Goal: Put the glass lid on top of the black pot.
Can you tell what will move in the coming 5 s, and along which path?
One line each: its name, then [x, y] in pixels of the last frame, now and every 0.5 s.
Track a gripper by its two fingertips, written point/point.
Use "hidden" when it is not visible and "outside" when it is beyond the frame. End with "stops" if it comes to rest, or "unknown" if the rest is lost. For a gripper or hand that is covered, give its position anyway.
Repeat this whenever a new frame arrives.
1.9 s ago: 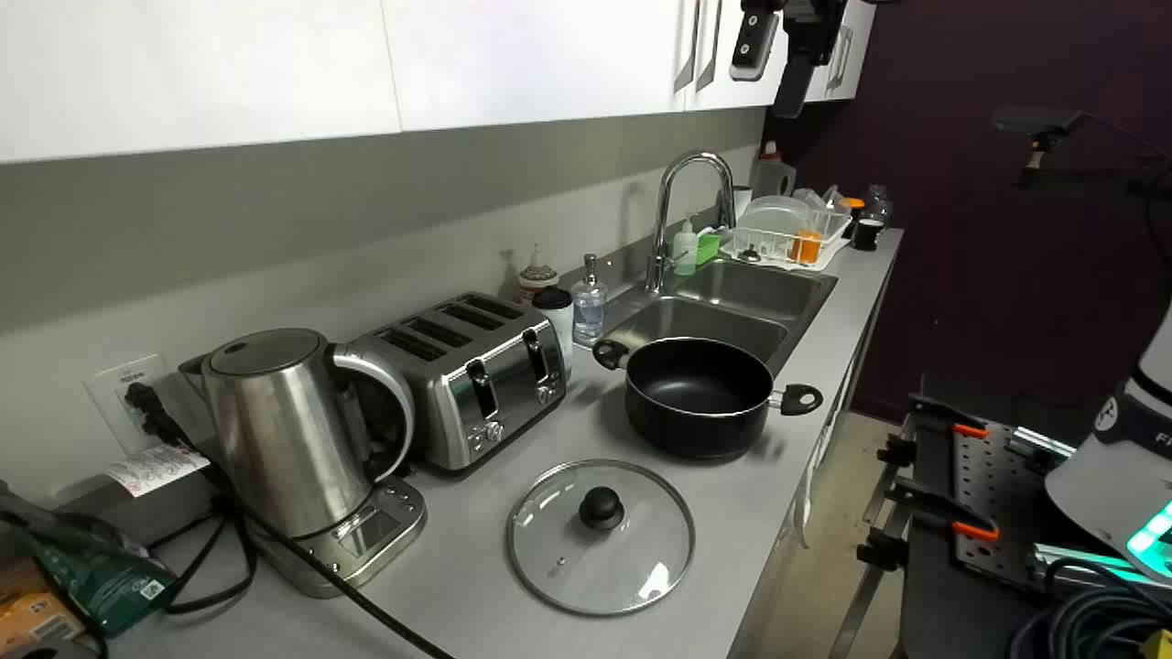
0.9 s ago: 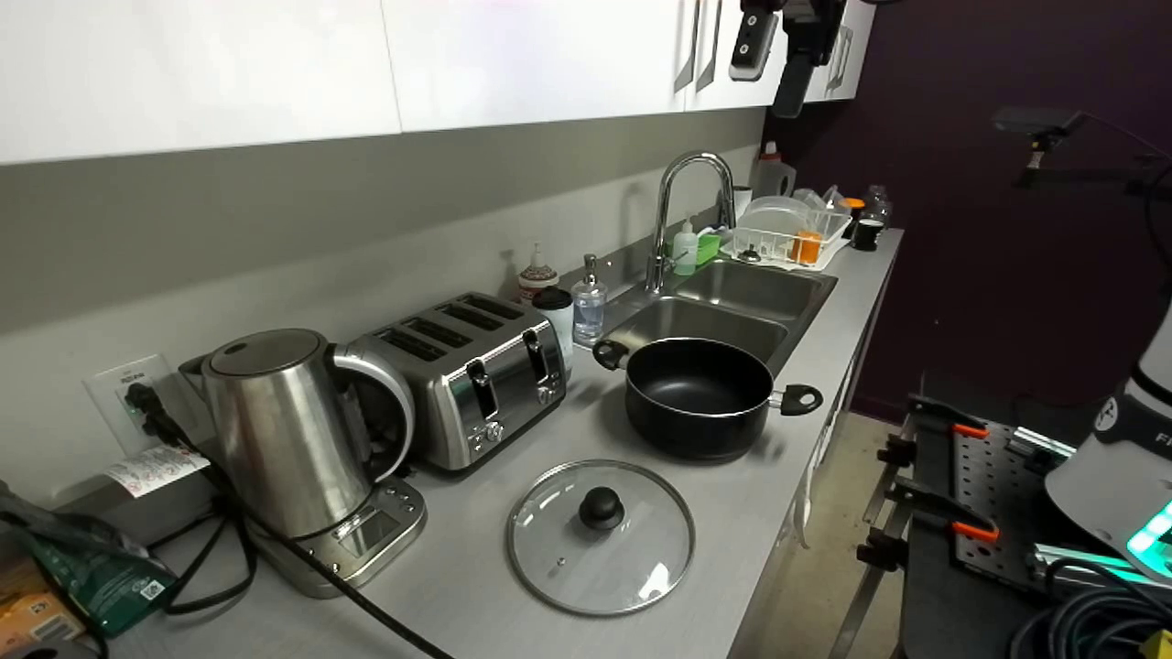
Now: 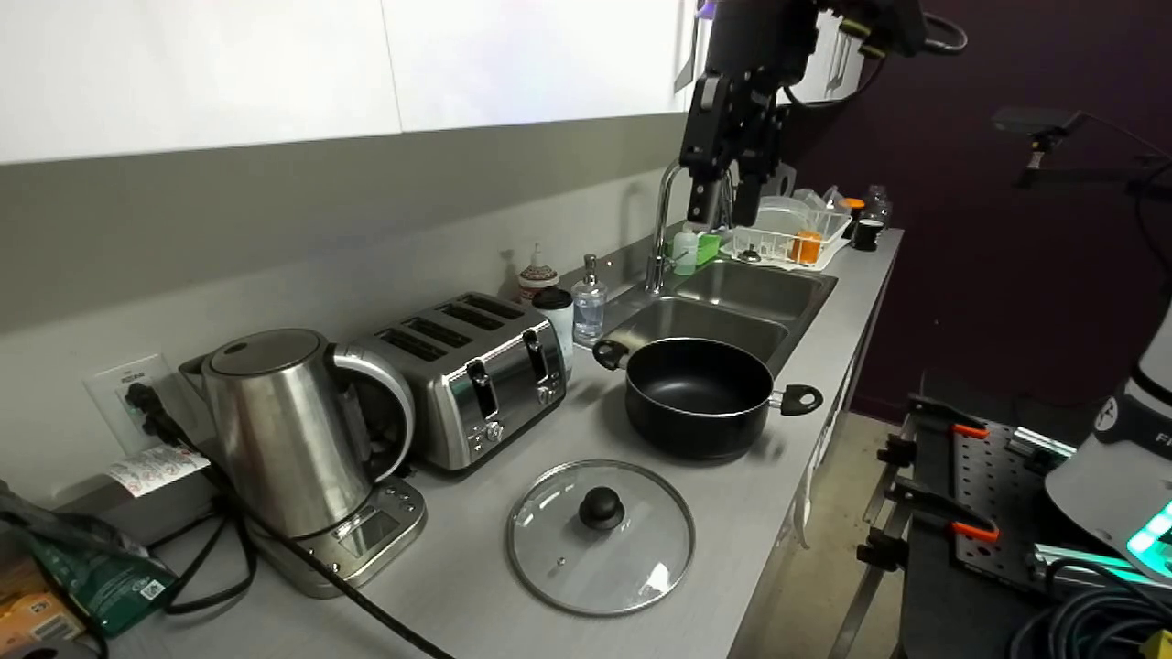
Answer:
gripper: [737, 223]/[697, 229] [713, 299]/[676, 326] [682, 346]/[648, 381] [664, 378]/[634, 419] [638, 409]/[608, 454] [613, 439]/[584, 488] [599, 459]/[571, 510] [598, 468]/[572, 521] [601, 472]/[577, 526] [604, 472]/[583, 528] [607, 474]/[588, 530]

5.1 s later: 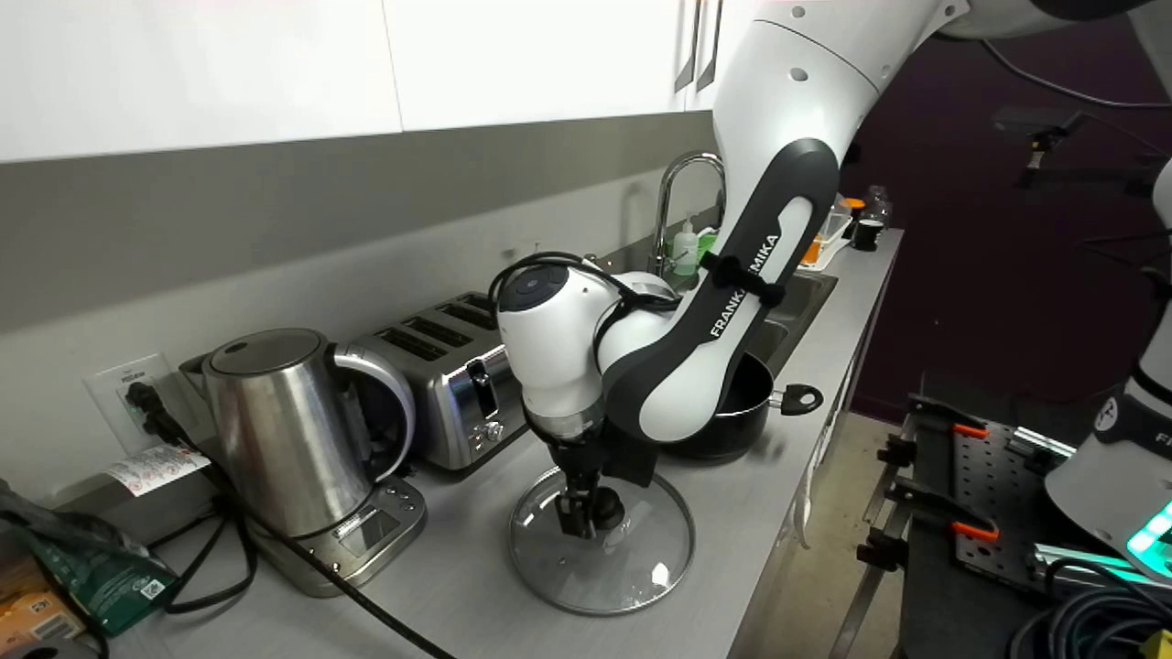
glass lid with black knob: [601, 535] [601, 535] [601, 535] [607, 538] [620, 535] [636, 525] [642, 504] [633, 460] [627, 414] [640, 395] [657, 379]
gripper: [607, 474]/[588, 530] [607, 477]/[591, 529] [604, 489]/[594, 519] [604, 490]/[594, 520] [620, 488]/[614, 521] [633, 473]/[628, 507] [643, 453]/[636, 486] [636, 410]/[624, 437] [632, 368]/[616, 389] [638, 339]/[618, 353] [655, 330]/[634, 341]

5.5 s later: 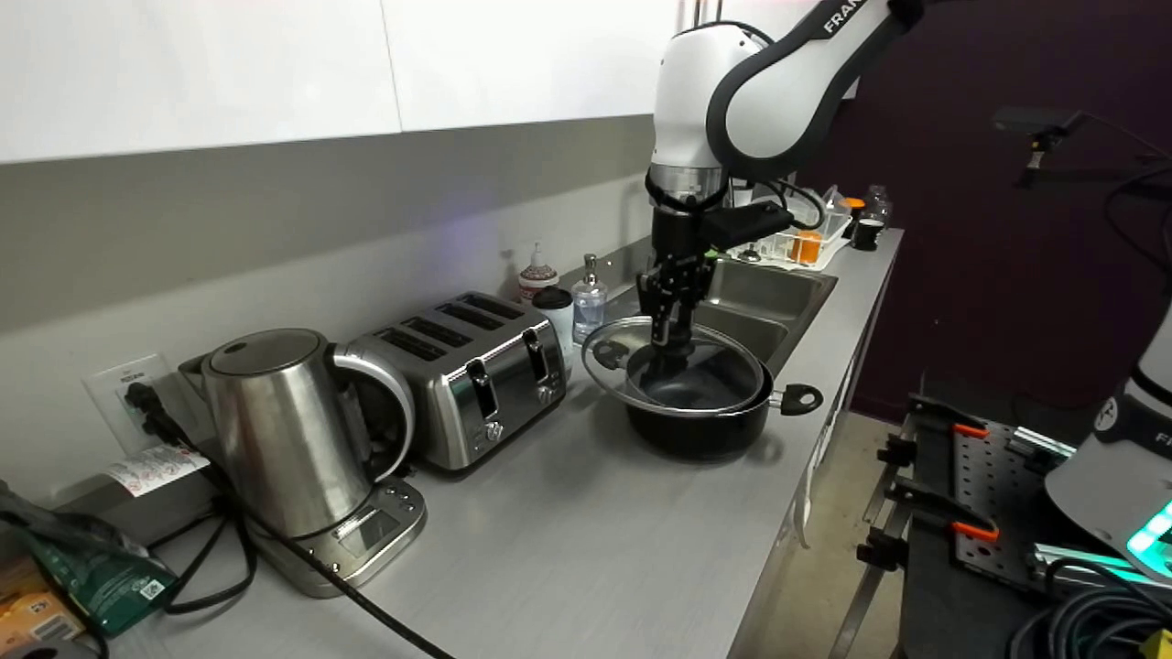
glass lid with black knob: [672, 364] [680, 349] [685, 339] [685, 342] [688, 349] [689, 356] [690, 360] [692, 366] stops
gripper: [681, 331]/[660, 341] [692, 318]/[669, 324] [699, 310]/[675, 314] [700, 315]/[675, 319] [701, 324]/[676, 327] [704, 332]/[679, 334] [703, 335]/[678, 338] [705, 341]/[680, 344] [709, 345]/[683, 348] stops

